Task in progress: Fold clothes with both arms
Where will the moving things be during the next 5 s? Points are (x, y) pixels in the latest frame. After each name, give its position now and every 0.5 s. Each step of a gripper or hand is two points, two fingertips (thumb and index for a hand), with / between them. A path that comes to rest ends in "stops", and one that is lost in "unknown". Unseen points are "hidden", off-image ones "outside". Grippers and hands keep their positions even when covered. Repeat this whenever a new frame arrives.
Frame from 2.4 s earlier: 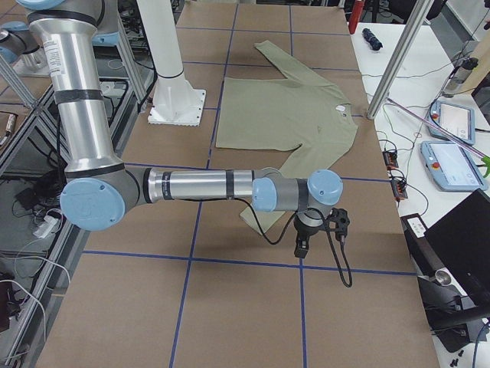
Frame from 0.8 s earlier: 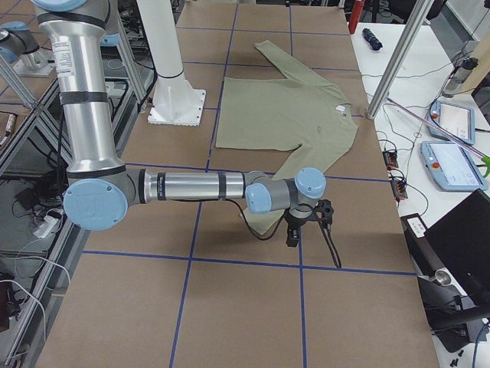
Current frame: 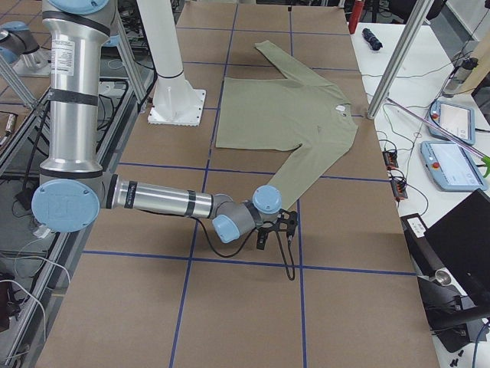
olive green long-sleeve shirt: (288, 121) (288, 121) (288, 121) (288, 121) (288, 121) (288, 121) (289, 120) (288, 119) (287, 117) (285, 113) (283, 111)
robot's right gripper: (267, 222)/(262, 244) (264, 225)/(259, 245) (265, 222)/(260, 241) (265, 222)/(261, 240) (264, 227)/(262, 237) (264, 229)/(263, 230) (269, 203)/(269, 204) (285, 155)/(285, 156) (303, 99)/(303, 99) (307, 64)/(307, 65) (301, 60)/(301, 60)

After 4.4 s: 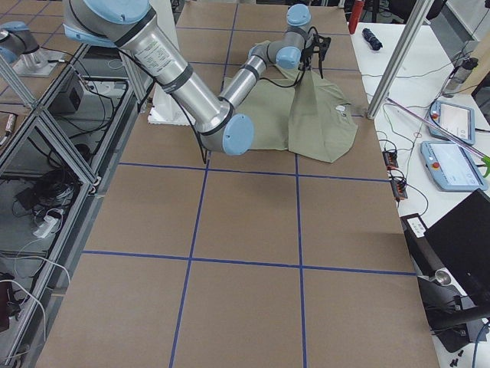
robot's left gripper: (294, 8)/(289, 13) (294, 8)/(290, 13) (294, 8)/(290, 13) (293, 12)/(289, 17) (281, 23)/(279, 27) (270, 31)/(268, 36) (268, 35)/(266, 39) (267, 39)/(265, 43) (267, 41)/(265, 45) stops
robot's right gripper: (309, 69)/(308, 69) (303, 59)/(303, 60) (300, 64)/(300, 64) (303, 58)/(300, 66) (307, 64)/(301, 79) (310, 88)/(303, 104) (315, 107)/(309, 125) (314, 119)/(308, 138) (314, 120)/(308, 139) stops

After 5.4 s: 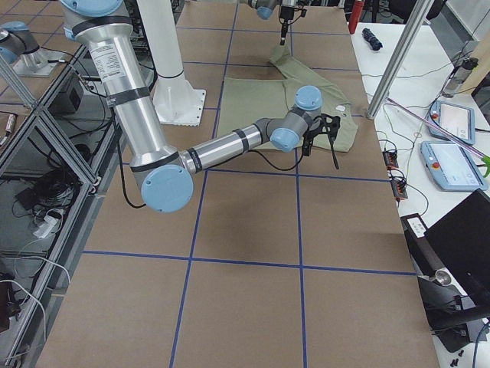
robot's left gripper: (282, 47)/(282, 47) (298, 63)/(298, 63) (304, 99)/(305, 99) (306, 117)/(306, 117) (307, 120)/(309, 121) (295, 110)/(299, 111) (284, 90)/(286, 91) (279, 82)/(281, 82) stops
robot's right gripper: (313, 134)/(308, 153) (309, 148)/(304, 168) (301, 159)/(297, 180) (300, 162)/(296, 183) (300, 158)/(295, 178) (285, 137)/(277, 155) (254, 128)/(245, 143) (234, 129)/(224, 143) (227, 132)/(218, 145) (225, 134)/(216, 146) (224, 137)/(216, 148)

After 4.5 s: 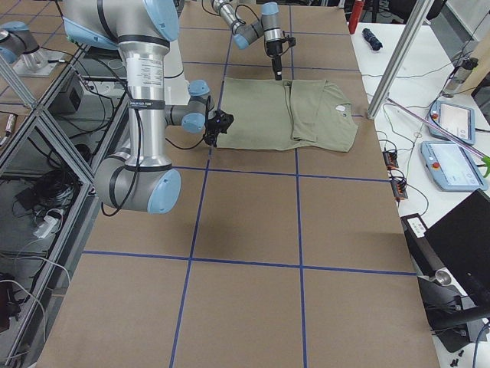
olive green long-sleeve shirt: (283, 114) (283, 114) (283, 114) (283, 114) (283, 114) (283, 114) (283, 114) (283, 114) (283, 114) (280, 113) (272, 111)
bystander's hand: outside outside outside outside outside outside (56, 284)/(59, 291) (53, 213)/(56, 221) (50, 142)/(53, 150) outside outside
robot's left gripper: (278, 81)/(280, 81) (278, 81)/(280, 81) (278, 81)/(280, 81) (275, 79)/(278, 79) (249, 73)/(253, 77) (229, 75)/(233, 81) (223, 77)/(226, 83) (224, 78)/(226, 83) (225, 80)/(225, 80) (222, 73)/(222, 73) (212, 65)/(212, 65)
robot's right gripper: (225, 134)/(216, 146) (224, 137)/(216, 148) (221, 144)/(218, 147) (218, 145)/(218, 145) (218, 141)/(218, 141) (218, 140)/(218, 140) (219, 139)/(219, 140) (219, 140)/(219, 140) (219, 140)/(219, 140) (215, 137)/(215, 137) (204, 130)/(203, 130)

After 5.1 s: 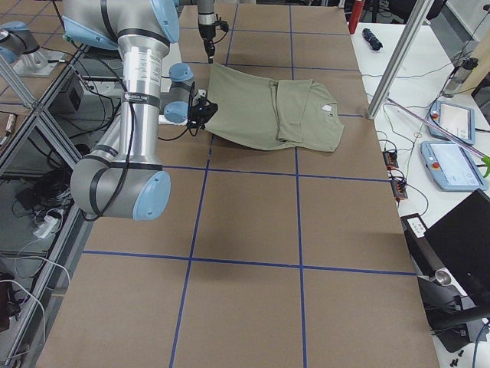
olive green long-sleeve shirt: (270, 110) (284, 114) (293, 115) (302, 114) stops
robot's left gripper: (212, 64)/(212, 64) (243, 63)/(243, 63) (284, 61)/(284, 61) (307, 59)/(307, 59) (315, 70)/(315, 70) (317, 73)/(317, 73) (316, 73)/(316, 74) (313, 71)/(314, 73) stops
robot's right gripper: (204, 129)/(204, 129) (237, 126)/(237, 126) (283, 126)/(282, 126) (311, 134)/(311, 134) (321, 144)/(321, 144) (324, 147)/(323, 148) (326, 143)/(325, 145) (315, 136)/(312, 142) (284, 141)/(278, 150) (274, 142)/(267, 151) (273, 143)/(267, 151)

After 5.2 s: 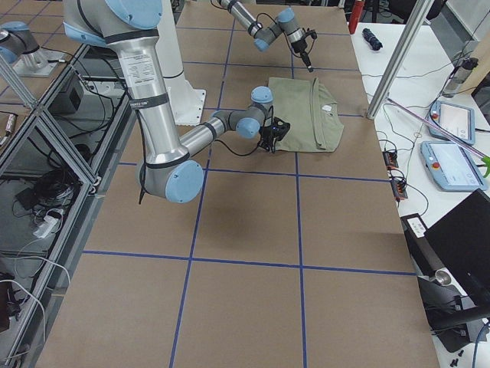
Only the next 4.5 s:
olive green long-sleeve shirt: (303, 115) (303, 115) (288, 119) (270, 124) (258, 127) (258, 127) (257, 127) (260, 125) (265, 120) (271, 116)
robot's left gripper: (310, 70)/(311, 73) (310, 71)/(311, 73) (305, 68)/(306, 70) (289, 68)/(291, 68) (280, 70)/(283, 70) (264, 79)/(269, 78) (259, 86)/(262, 87) (261, 87)/(263, 88) (267, 85)/(267, 85) (287, 76)/(287, 77)
robot's right gripper: (272, 146)/(268, 151) (269, 146)/(269, 146) (242, 137)/(241, 137) (208, 131)/(208, 131) (194, 127)/(191, 131) (222, 124)/(210, 137) (241, 127)/(229, 140) stops

